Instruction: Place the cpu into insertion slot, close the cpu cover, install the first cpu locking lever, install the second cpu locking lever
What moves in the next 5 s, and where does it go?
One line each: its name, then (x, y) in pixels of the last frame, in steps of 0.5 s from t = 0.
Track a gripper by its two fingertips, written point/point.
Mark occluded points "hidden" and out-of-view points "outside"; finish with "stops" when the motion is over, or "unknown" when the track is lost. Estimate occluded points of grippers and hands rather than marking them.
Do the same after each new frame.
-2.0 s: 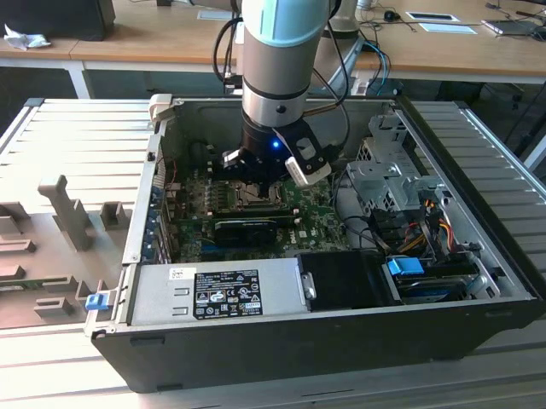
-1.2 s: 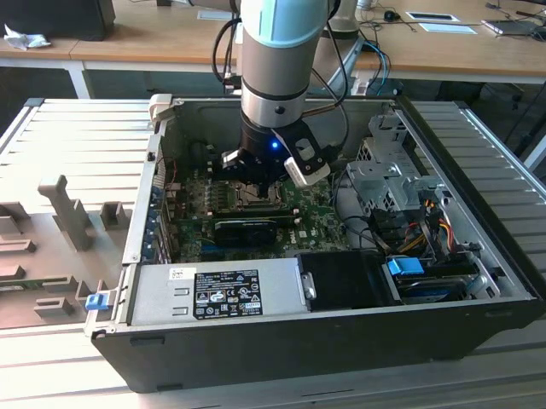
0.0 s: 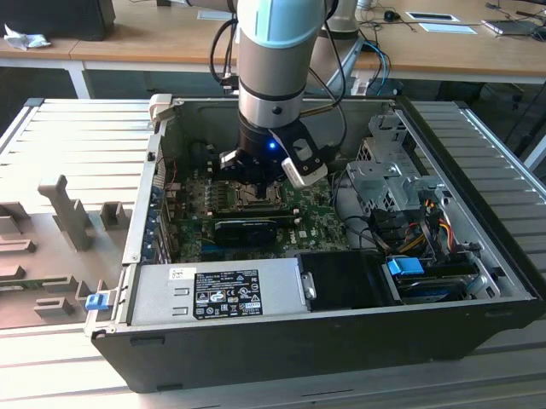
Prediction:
gripper: (260, 195)/(260, 195) (259, 196)/(259, 196) (257, 197)/(257, 197) (257, 199)/(256, 199) (256, 199)/(256, 199) (254, 200)/(254, 200) (247, 201)/(247, 201) stops

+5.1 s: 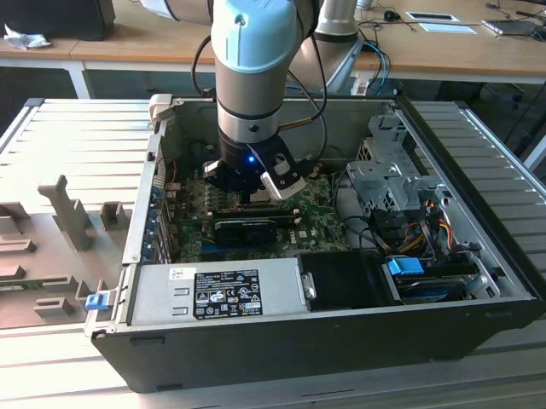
gripper: (245, 201)/(245, 201) (245, 201)/(245, 201) (244, 201)/(244, 201) (244, 201)/(243, 201) (244, 201)/(243, 201) (244, 202)/(243, 202) (244, 202)/(243, 202) (243, 202)/(243, 202) (241, 204)/(241, 204) (238, 207)/(238, 207) (238, 210)/(238, 210)

